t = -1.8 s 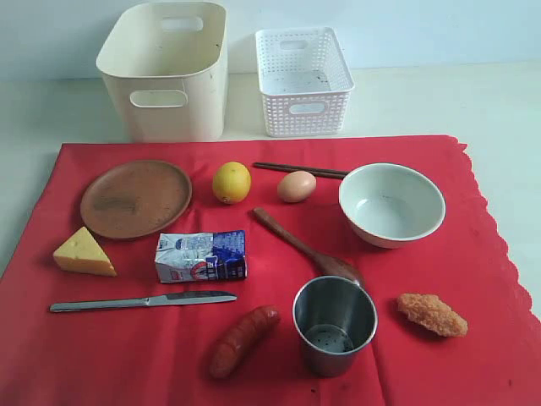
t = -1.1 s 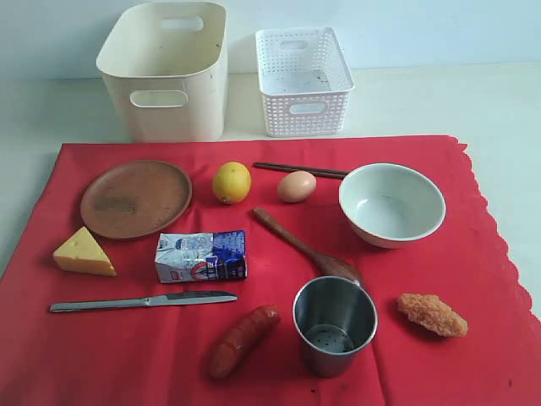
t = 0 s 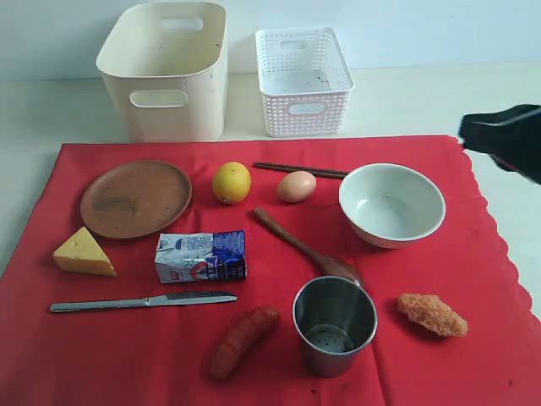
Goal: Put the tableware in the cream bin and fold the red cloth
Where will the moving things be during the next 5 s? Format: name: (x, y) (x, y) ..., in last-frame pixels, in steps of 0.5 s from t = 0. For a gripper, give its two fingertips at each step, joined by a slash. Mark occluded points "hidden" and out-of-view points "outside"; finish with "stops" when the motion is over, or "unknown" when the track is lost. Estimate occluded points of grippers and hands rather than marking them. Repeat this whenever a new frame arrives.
brown egg: (297, 186) (297, 186) (297, 186) (297, 186) (297, 186) hidden hidden (284, 105) hidden hidden (302, 107)
robot's right gripper: (463, 122)/(463, 122) (300, 145)/(300, 145) (382, 77)/(382, 77) (304, 150)/(308, 147) (286, 184)/(320, 153) (282, 203)/(308, 176) (279, 177)/(305, 149) (271, 115)/(303, 88) (277, 58)/(313, 41) (284, 78)/(320, 66) (280, 75)/(325, 60)

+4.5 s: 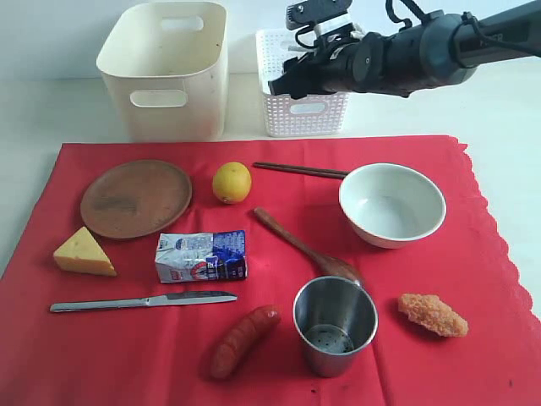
brown egg: hidden (302, 107) (302, 107) (298, 103) hidden (291, 97) (289, 93) hidden hidden hidden (287, 88)
yellow lemon: (232, 183) (232, 183) (232, 183) (232, 183) (232, 183) (232, 183) (232, 183) (228, 170) (222, 150) (239, 97) (294, 43)
robot's right gripper: (284, 78)/(320, 66) (280, 75)/(325, 60) (276, 53)/(324, 38) (281, 62)/(312, 48) (247, 127)/(275, 104) (209, 204)/(244, 153) (224, 214)/(255, 163) (227, 200)/(246, 168) (214, 174)/(235, 142) (216, 133)/(243, 102) (283, 56)/(319, 35)

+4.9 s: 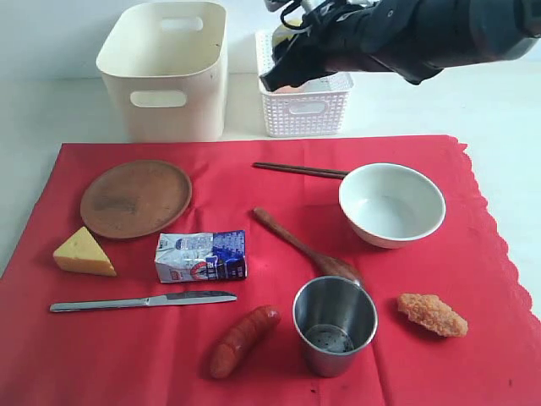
yellow lemon: (290, 41) (308, 55) (302, 97) (300, 107) (300, 107) (300, 107) (300, 107) (300, 107) (300, 107) hidden hidden
robot's right gripper: (272, 64)/(307, 41) (292, 74)/(328, 60) (288, 72)/(337, 56) (285, 69)/(334, 52) (247, 46)/(299, 34) (264, 59)/(277, 55) (275, 69)/(275, 69) (314, 39)/(315, 39) (337, 73)/(337, 73) (255, 140)/(255, 140) (173, 219)/(209, 191)

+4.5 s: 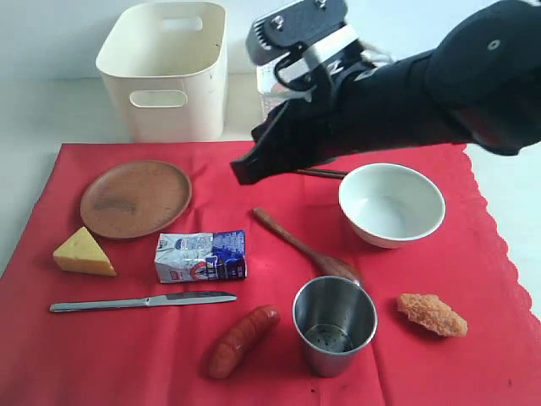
blue and white milk carton: (201, 256) (201, 256) (201, 256) (201, 256) (201, 256) (202, 255) (196, 230) hidden hidden hidden (317, 92)
robot's right gripper: (255, 140)/(255, 140) (173, 219)/(209, 191) (153, 258)/(199, 205) (161, 268)/(208, 210) (176, 289)/(216, 228) (190, 273)/(211, 237) (182, 256)/(204, 221) (183, 172)/(211, 140) (271, 54)/(304, 40) (286, 57)/(317, 49) (282, 56)/(326, 45)

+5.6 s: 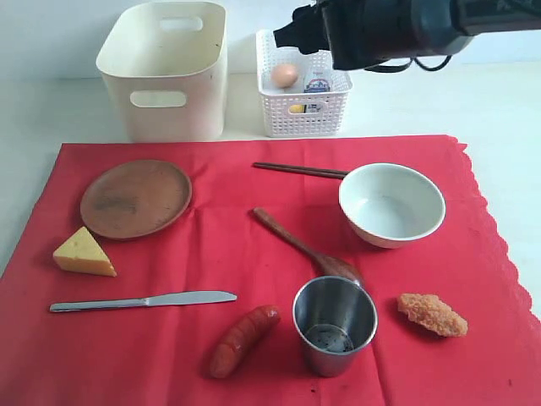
yellow cheese wedge: (84, 255) (84, 255) (84, 255) (84, 255) (84, 255) (84, 255) (84, 255) hidden (82, 258) (84, 249) (101, 230)
robot's right gripper: (311, 28)/(361, 15) (376, 25)/(377, 25) (208, 104)/(208, 104) (131, 198)/(131, 197) (56, 235)/(77, 217) (37, 276)/(89, 217) (39, 292)/(82, 232) (48, 282)/(76, 243) (43, 288)/(70, 249) (34, 285)/(60, 243) (61, 261)/(87, 220)

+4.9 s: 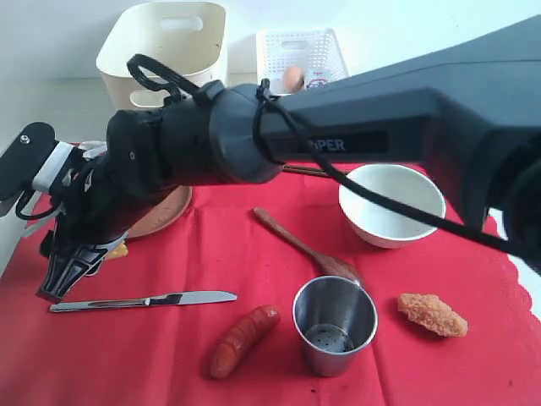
yellow cheese wedge: (95, 239) (128, 192) (217, 120) (269, 98) (282, 85) (295, 73) (301, 70) (293, 79) (286, 86) stops
robot's right gripper: (52, 266)/(78, 225) (86, 211)/(114, 171) (183, 124)/(213, 98) (236, 97)/(267, 78) (242, 90)/(272, 70) (271, 54)/(304, 43) (275, 54)/(306, 45) (275, 56)/(306, 47) (271, 69)/(316, 55) (296, 45)/(313, 40) (321, 40)/(322, 40)

